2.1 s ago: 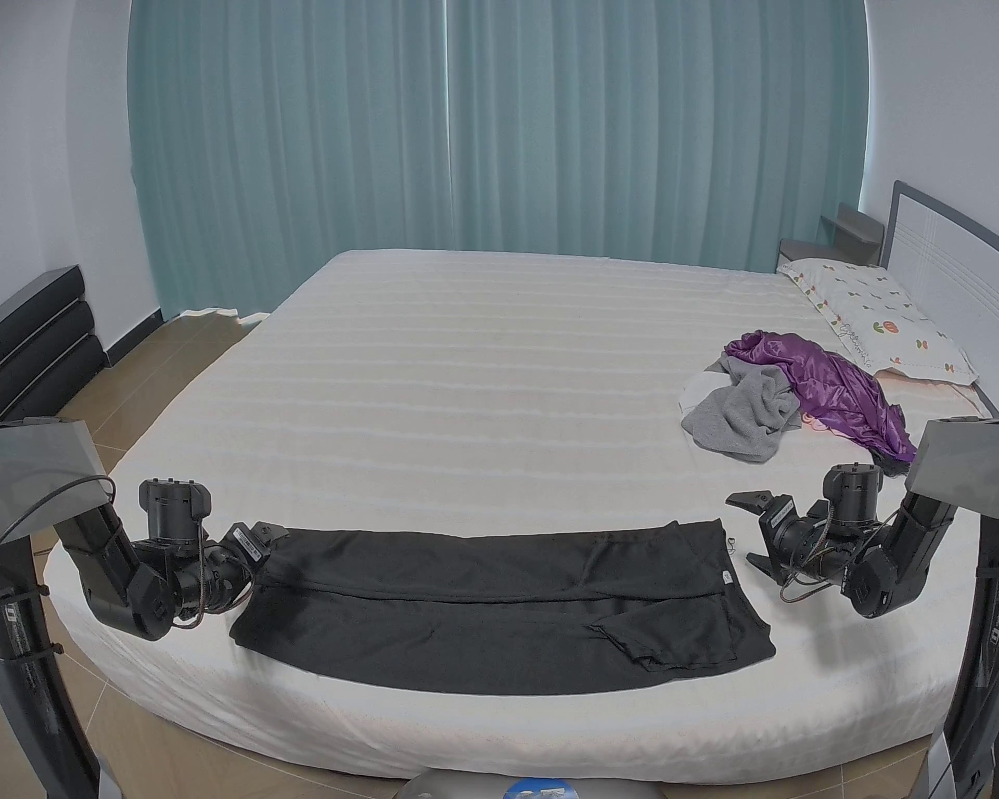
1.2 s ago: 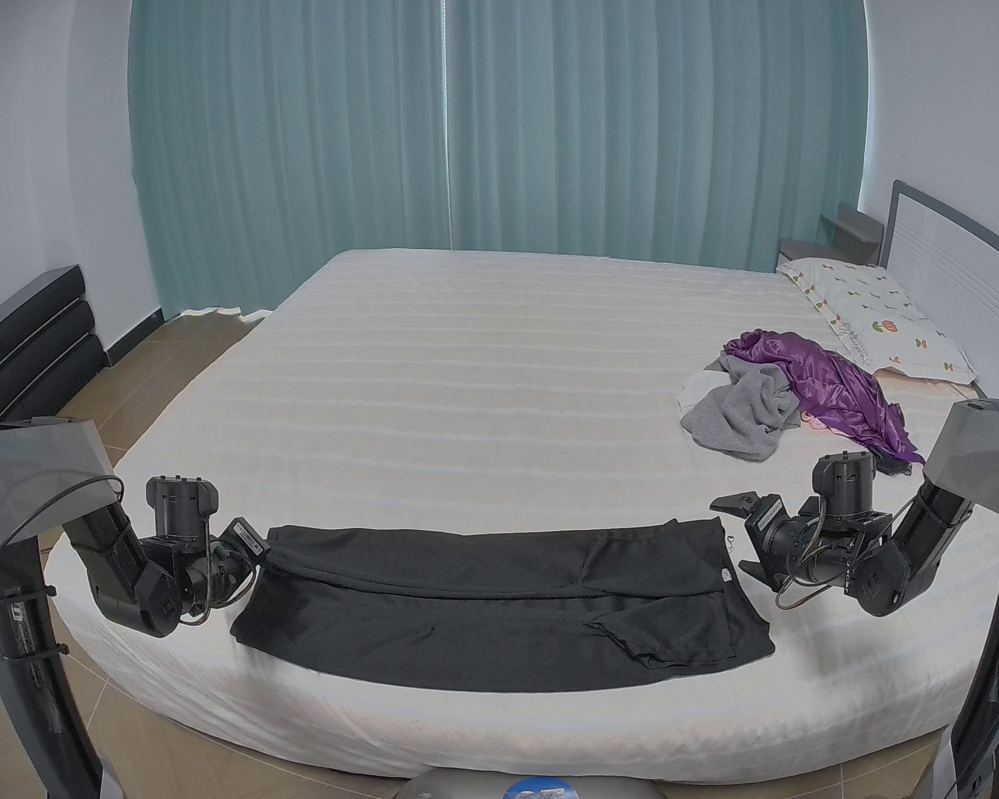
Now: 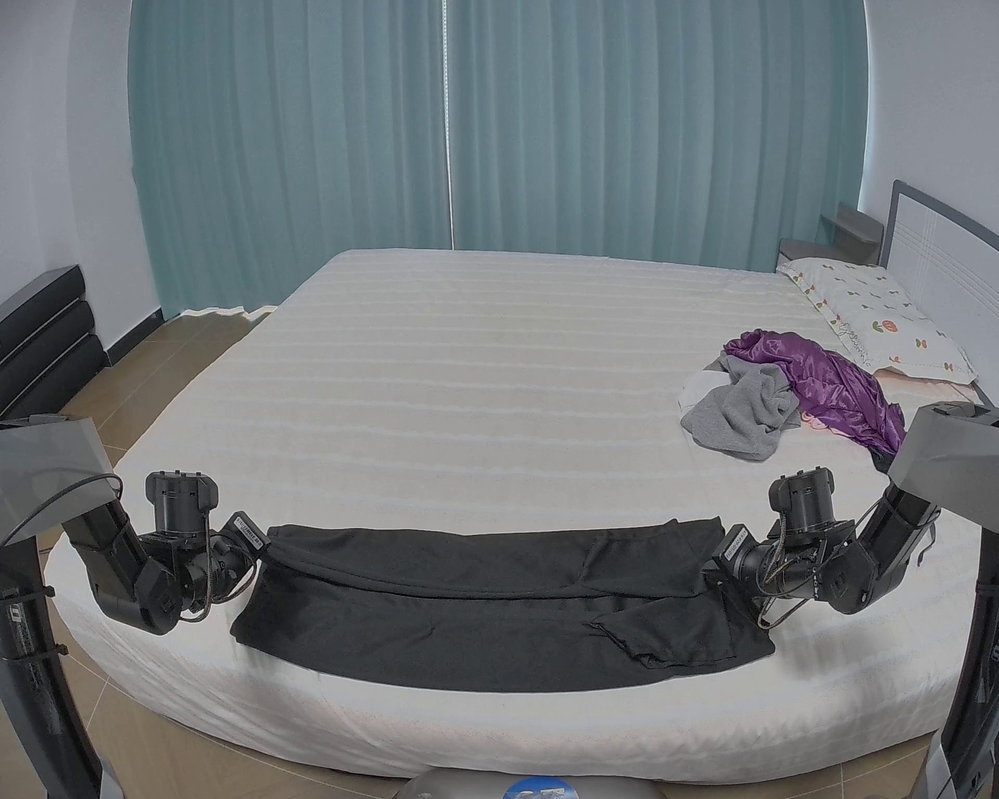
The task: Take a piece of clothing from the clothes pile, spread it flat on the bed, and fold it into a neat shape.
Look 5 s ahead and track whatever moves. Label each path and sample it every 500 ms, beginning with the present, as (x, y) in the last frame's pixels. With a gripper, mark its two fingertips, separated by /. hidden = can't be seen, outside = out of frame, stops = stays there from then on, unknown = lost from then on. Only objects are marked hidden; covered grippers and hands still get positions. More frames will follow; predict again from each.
black T-shirt: (506, 605) (506, 605) (506, 605) (506, 605) (504, 603) (500, 589) (496, 569) (492, 559) (494, 560) (498, 568) (501, 582)
robot's left gripper: (255, 545)/(257, 542) (255, 543)/(257, 540) (255, 543)/(257, 541) (255, 544)/(258, 541) (256, 525)/(259, 523) (259, 465)/(261, 462) (266, 451)/(268, 449) (247, 437)/(249, 435) (243, 442)/(245, 439) (256, 461)/(258, 458) (257, 488)/(259, 486)
robot's right gripper: (706, 569)/(708, 572) (716, 558)/(718, 561) (692, 545)/(730, 590) (706, 571)/(709, 574) (712, 546)/(714, 549) (712, 479)/(714, 482) (713, 450)/(715, 453) (719, 455)/(721, 457) (714, 441)/(715, 444) (706, 453)/(708, 456) (711, 481)/(713, 483)

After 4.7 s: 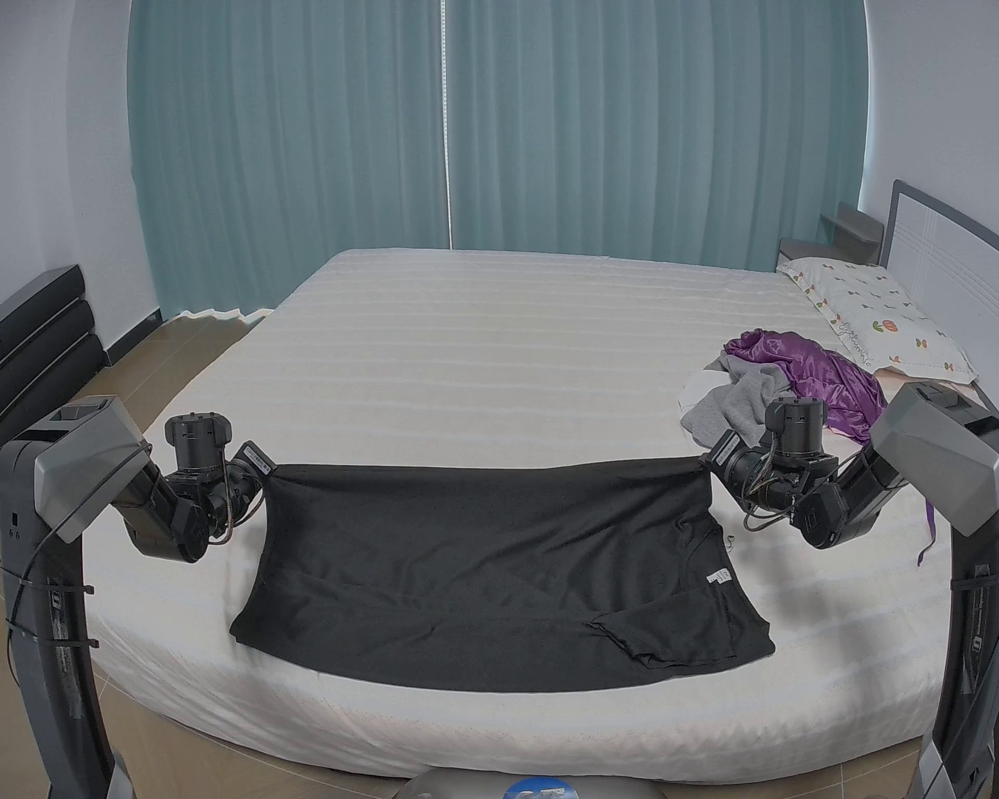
black T-shirt: (499, 571) (503, 590) (504, 604) stops
robot's left gripper: (259, 469)/(261, 466) (255, 499)/(257, 497) (249, 535)/(251, 533) (250, 561)/(254, 557) (228, 551)/(269, 507) (254, 531)/(294, 491) (263, 513)/(265, 511) (262, 515)/(274, 499) (267, 532)/(305, 497) (266, 511)/(268, 509) (263, 512)/(267, 508)
robot's right gripper: (706, 460)/(708, 463) (718, 495)/(720, 498) (730, 533)/(733, 535) (726, 572)/(731, 575) (713, 514)/(751, 550) (706, 505)/(734, 548) stops

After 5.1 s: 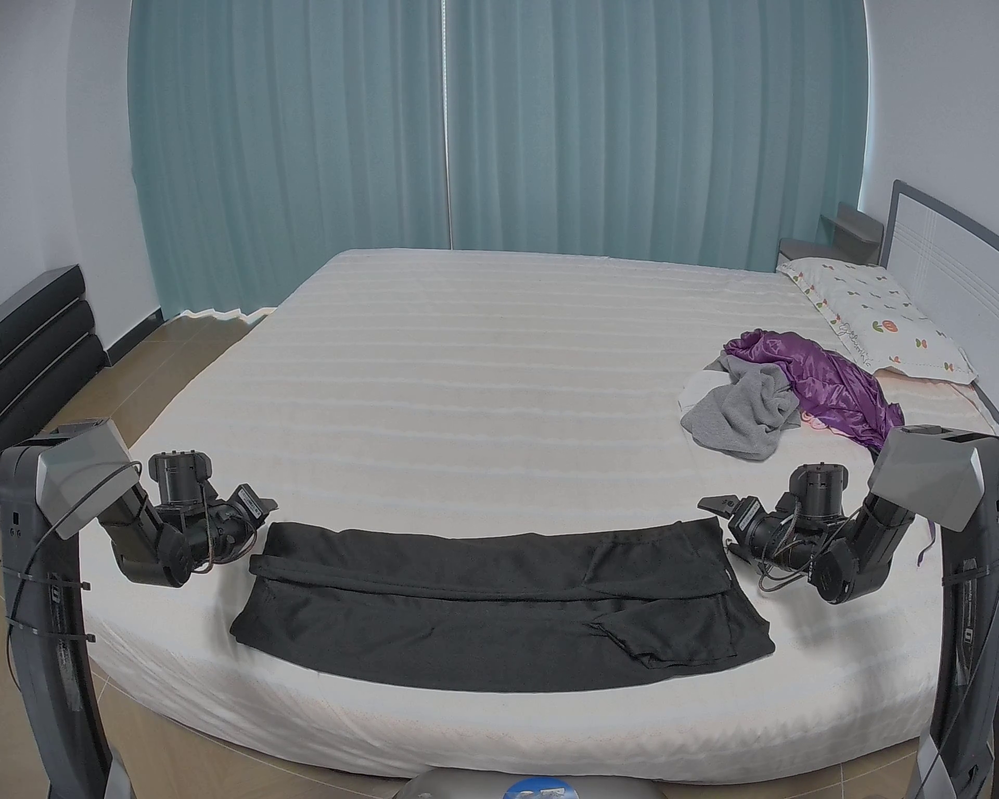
robot's left gripper: (263, 519)/(275, 504) (278, 529)/(292, 516) (270, 513)/(272, 511) (271, 514)/(273, 511) (271, 514)/(273, 512) (272, 512)/(274, 510) (255, 532)/(288, 490) (242, 557)/(279, 514) (268, 580)/(316, 549) (286, 592)/(335, 559) (256, 597)/(304, 560)
robot's right gripper: (703, 506)/(732, 548) (703, 506)/(732, 548) (704, 498)/(732, 540) (705, 511)/(715, 524) (715, 508)/(717, 511) (716, 508)/(718, 510) (711, 480)/(735, 526) (731, 494)/(750, 544) stops

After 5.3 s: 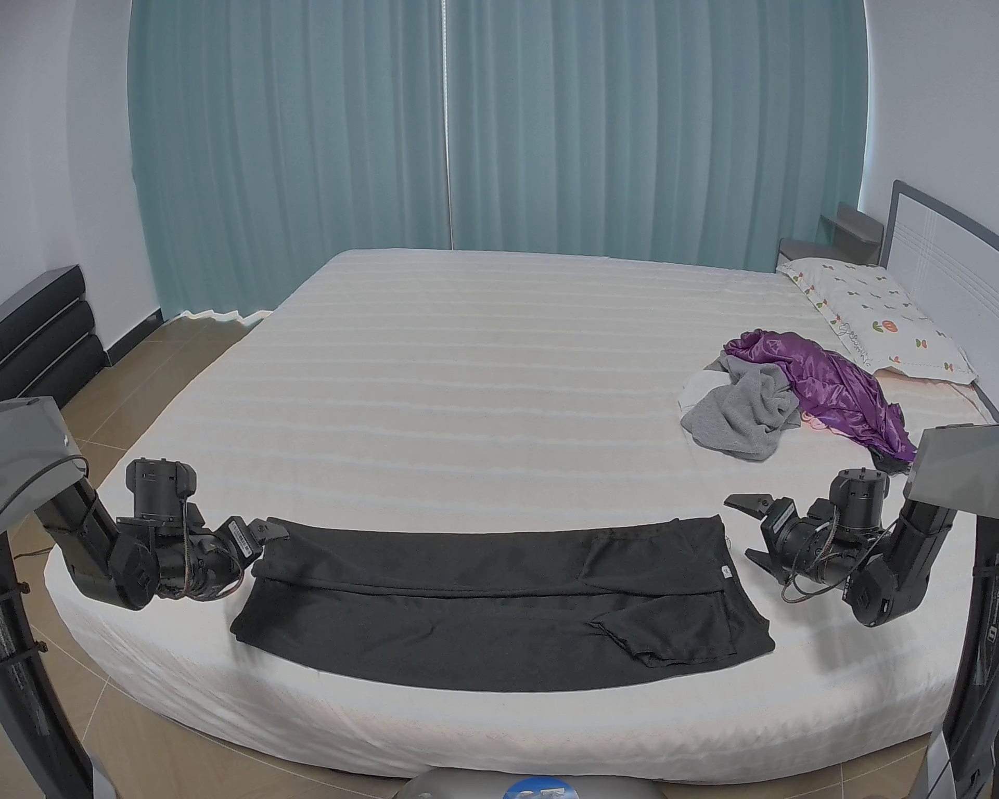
robot's left gripper: (238, 573)/(284, 534) (244, 532)/(282, 487) (258, 534)/(295, 492) (279, 506)/(311, 456) (296, 527)/(332, 482) (280, 530)/(316, 484) (237, 506)/(260, 451) (225, 520)/(245, 465) (227, 525)/(247, 471) (232, 525)/(253, 470) (235, 526)/(256, 472)
robot's right gripper: (729, 502)/(749, 552) (720, 510)/(741, 559) (716, 515)/(737, 563) (715, 516)/(736, 564) (713, 517)/(735, 565) (714, 515)/(736, 563) (677, 495)/(709, 541) (602, 486)/(657, 514) (577, 499)/(637, 519) (576, 505)/(636, 522) (574, 508)/(634, 522)

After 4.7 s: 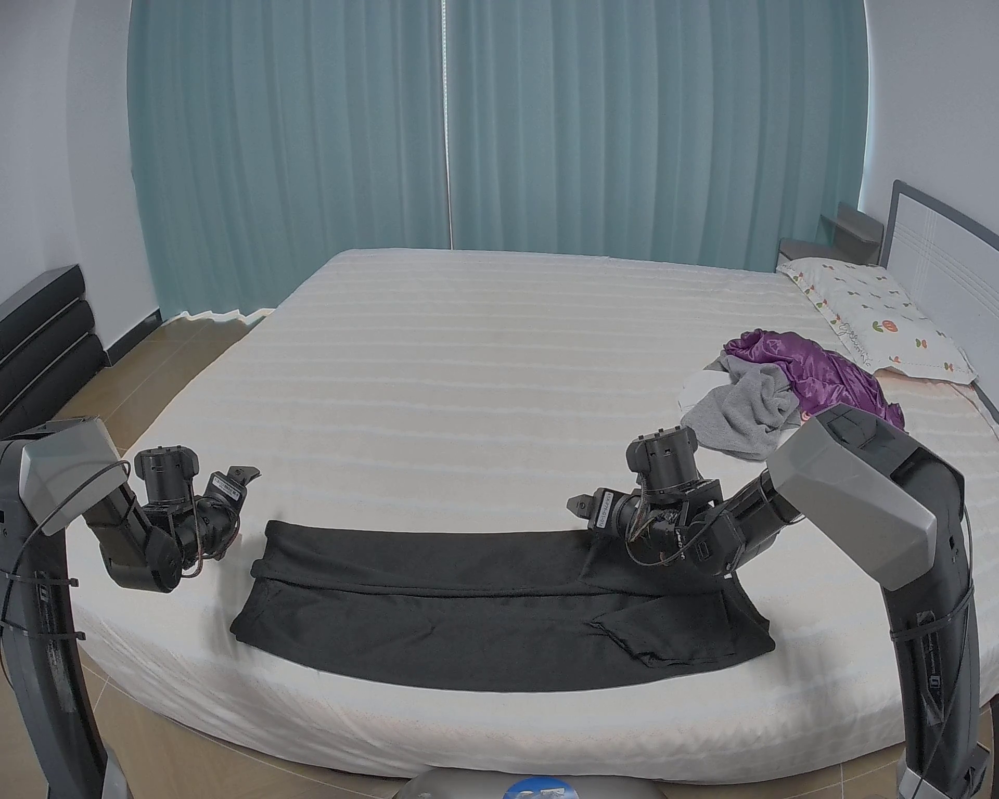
robot's right gripper: (575, 504)/(635, 520) (575, 509)/(633, 521) (604, 516)/(607, 517) (579, 514)/(625, 519) (601, 530)/(609, 530) (593, 525)/(599, 525) (589, 491)/(650, 505) (637, 502)/(689, 525) (671, 522)/(676, 524) (663, 509)/(699, 529) (689, 481)/(730, 524)

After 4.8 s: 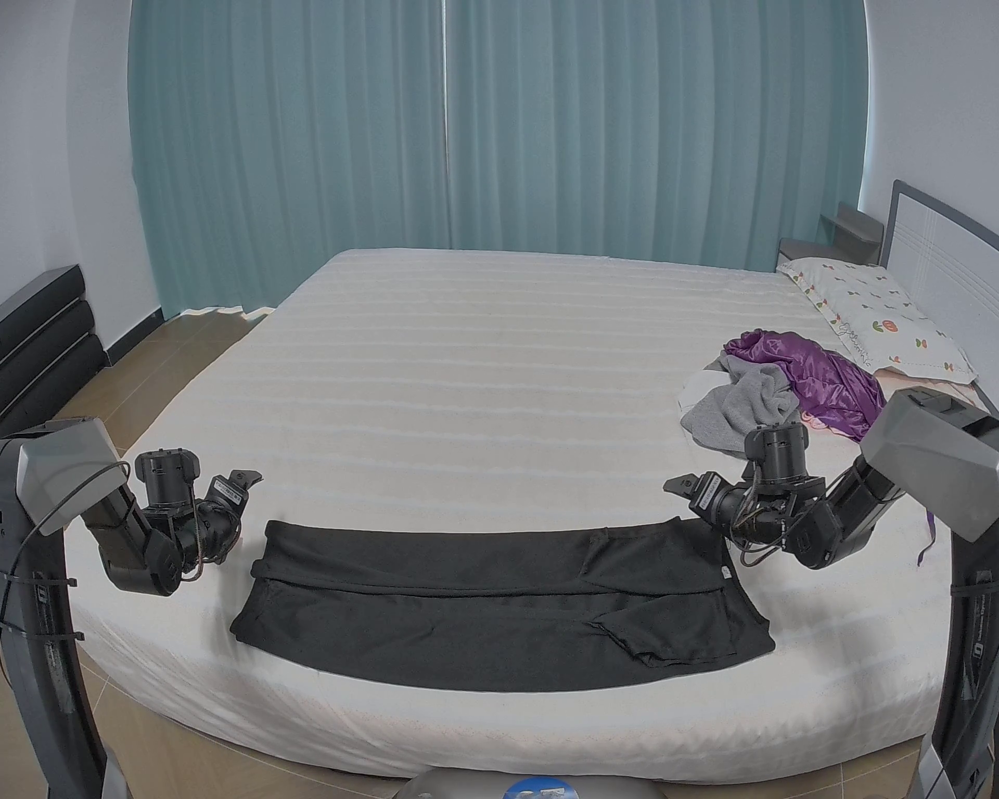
black T-shirt: (504, 604) (504, 588) (504, 581) (504, 581) (504, 581) (504, 581) (504, 581) (506, 563) (510, 555) (480, 555) (445, 556)
robot's left gripper: (236, 530)/(258, 476) (234, 532)/(261, 479) (249, 546)/(296, 514) (261, 547)/(309, 521) (276, 555)/(303, 542) (282, 547)/(286, 545) (282, 544)/(285, 542) (287, 542)/(291, 540) (288, 529)/(292, 527) (305, 500)/(309, 498) (342, 487)/(346, 485)
robot's right gripper: (670, 488)/(716, 523) (719, 482)/(750, 535) (737, 514)/(752, 571) (727, 535)/(746, 589) stops

